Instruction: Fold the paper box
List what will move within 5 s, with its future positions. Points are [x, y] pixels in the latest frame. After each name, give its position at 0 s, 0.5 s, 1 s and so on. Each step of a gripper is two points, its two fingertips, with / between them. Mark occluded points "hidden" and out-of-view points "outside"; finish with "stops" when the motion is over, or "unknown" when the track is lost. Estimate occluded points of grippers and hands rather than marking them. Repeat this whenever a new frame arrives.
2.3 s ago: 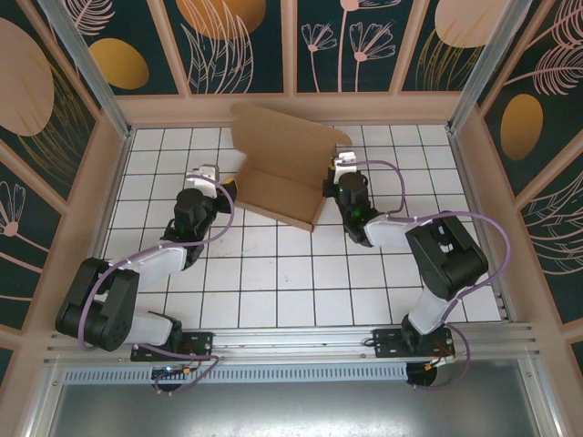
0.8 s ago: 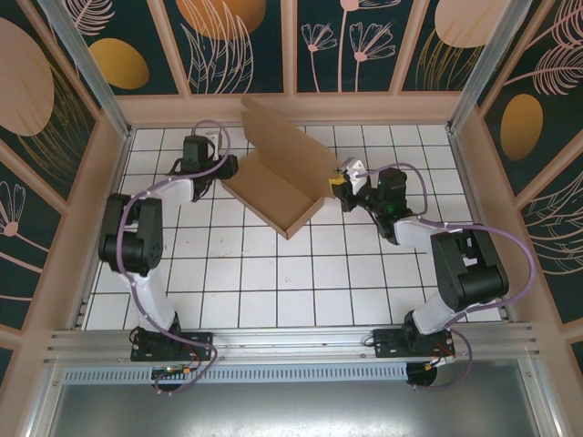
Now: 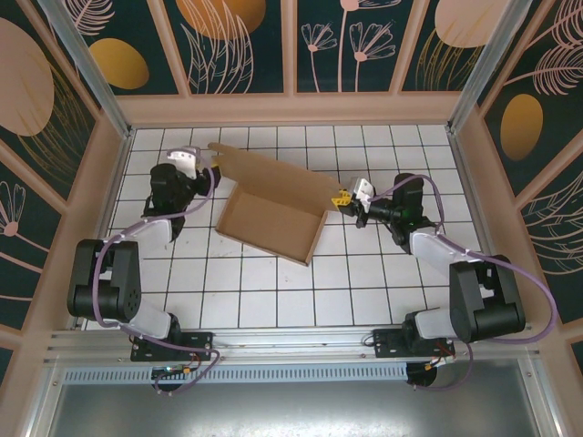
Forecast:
brown cardboard box: [275, 202] [274, 206] [273, 205] [275, 202] [276, 199] [277, 193] [277, 188] stops
robot's left gripper: [199, 162]/[215, 165] [205, 158]/[222, 167] [215, 154]/[228, 165] [220, 161]/[223, 163] [222, 161]/[228, 167] [226, 160]/[227, 160] [225, 159]/[226, 160] [224, 165]/[224, 165] [227, 167]/[231, 167] [227, 172]/[231, 172] [227, 172]/[227, 172]
robot's right gripper: [333, 199]/[333, 199] [332, 203]/[332, 203] [330, 206]/[330, 205] [332, 199]/[332, 199] [333, 194]/[333, 194] [332, 191]/[333, 191] [331, 179]/[332, 179] [327, 173]/[327, 173] stops

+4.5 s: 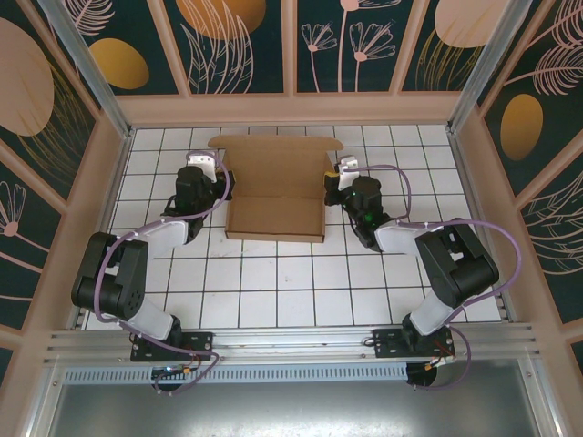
brown cardboard box: [276, 186] [275, 185] [274, 187] [274, 195] [274, 203] [272, 206] [270, 210] [270, 214] stops
robot's left gripper: [227, 172]/[231, 172] [227, 172]/[227, 172] [226, 175]/[226, 175] [228, 181]/[228, 181] [226, 189]/[227, 189] [224, 190]/[225, 190] [223, 194]/[224, 194] [222, 200]/[222, 200] [223, 206]/[223, 206] stops
robot's right gripper: [328, 173]/[328, 173] [324, 172]/[325, 172] [321, 170]/[321, 170] [324, 180]/[324, 180] [324, 189]/[325, 189] [322, 191]/[322, 191] [322, 197]/[322, 197] [320, 207]/[321, 207] [317, 218]/[320, 218] [315, 217]/[328, 214] [334, 213]/[343, 209]

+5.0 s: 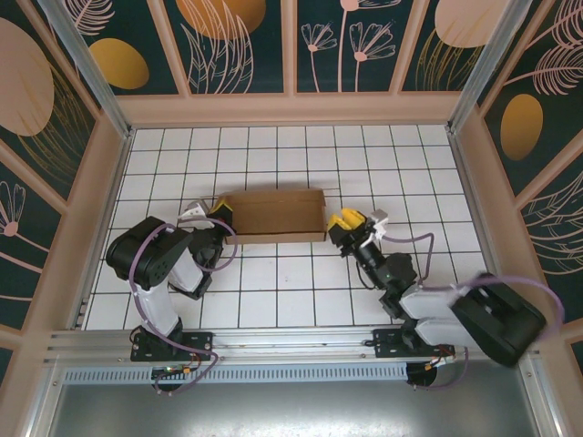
brown cardboard box: [273, 216] [276, 215] [277, 221] [279, 225] [283, 226] [287, 228] [288, 230] stops
robot's left gripper: [224, 205]/[225, 205] [227, 204]/[227, 204] [226, 213]/[234, 210] [225, 218]/[233, 214] [231, 216]/[239, 211] [224, 233]/[248, 220] [203, 241]/[228, 224] [185, 187]/[211, 174] [235, 182]/[253, 179] [230, 172]/[252, 168] [232, 188]/[254, 185]
robot's right gripper: [334, 214]/[343, 210] [302, 138]/[308, 138] [293, 183]/[299, 184] [288, 191]/[296, 191] [276, 198]/[289, 195] [283, 205]/[297, 202] [287, 202]/[301, 198] [284, 214]/[294, 210] [290, 212]/[297, 210] [304, 192]/[318, 190] [332, 201]/[347, 207]

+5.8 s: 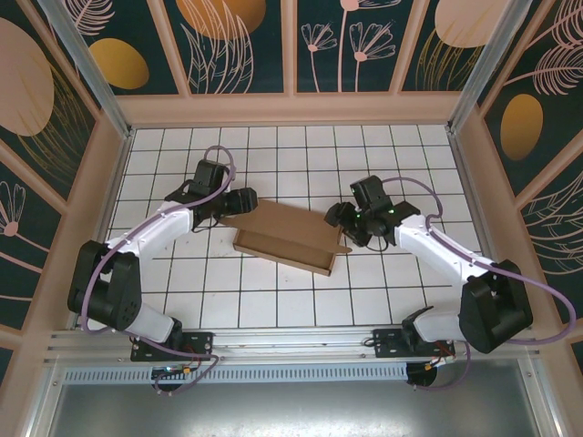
robot's left gripper: [232, 203]/[253, 200] [239, 222]/[253, 217] [242, 228]/[254, 221] [242, 230]/[252, 223] [240, 230]/[251, 223] [243, 231]/[252, 222] [243, 231]/[253, 220] [242, 242]/[254, 233] [246, 237]/[254, 227] [247, 237]/[255, 226] [242, 238]/[252, 231]
robot's right gripper: [329, 221]/[345, 233] [326, 225]/[338, 235] [327, 223]/[339, 232] [331, 229]/[338, 233] [328, 229]/[337, 232] [329, 226]/[337, 229] stops

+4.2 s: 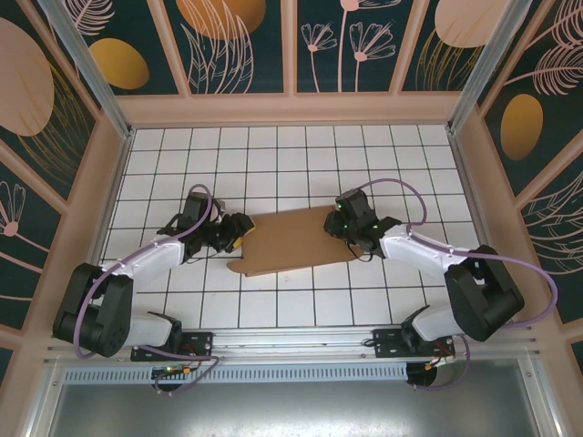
robot's left gripper: [246, 237]/[255, 227] [244, 237]/[253, 228] [237, 236]/[249, 228] [228, 243]/[243, 236] [234, 245]/[245, 240] [236, 244]/[245, 239] [240, 237]/[244, 234] [245, 234]/[248, 233] stops
robot's right gripper: [329, 223]/[338, 226] [329, 222]/[338, 225] [325, 223]/[334, 225] [325, 223]/[334, 225] [323, 220]/[339, 221] [328, 237]/[341, 238] [328, 231]/[338, 232] [337, 221]/[352, 227] [343, 229]/[358, 239] [340, 232]/[353, 245] [330, 234]/[341, 246]

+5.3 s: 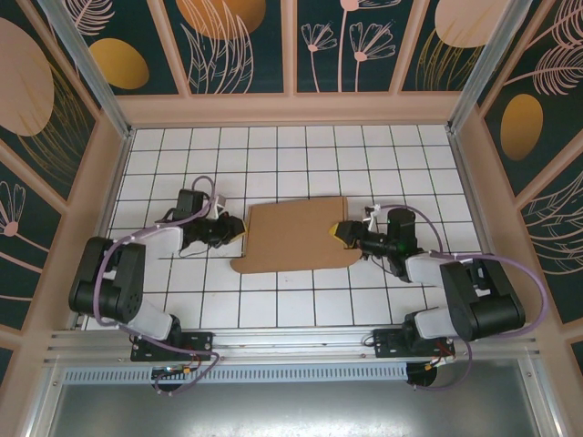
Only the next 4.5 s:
brown cardboard box: [297, 236] [296, 227] [290, 223] [282, 226] [288, 208] [289, 187] [291, 167] [284, 167] stops
robot's left gripper: [244, 231]/[246, 229] [244, 233]/[251, 226] [253, 231]/[260, 216] [247, 203]/[257, 192] [231, 216]/[243, 197] [227, 199]/[236, 179] [245, 183]/[252, 170] [247, 172]/[250, 164] [249, 177]/[253, 165] [251, 173]/[255, 164]
robot's right gripper: [331, 231]/[335, 239] [328, 232]/[334, 239] [317, 230]/[320, 240] [312, 228]/[317, 236] [326, 217]/[328, 226] [336, 193]/[335, 203] [329, 182]/[326, 192] [321, 182]/[317, 192] stops

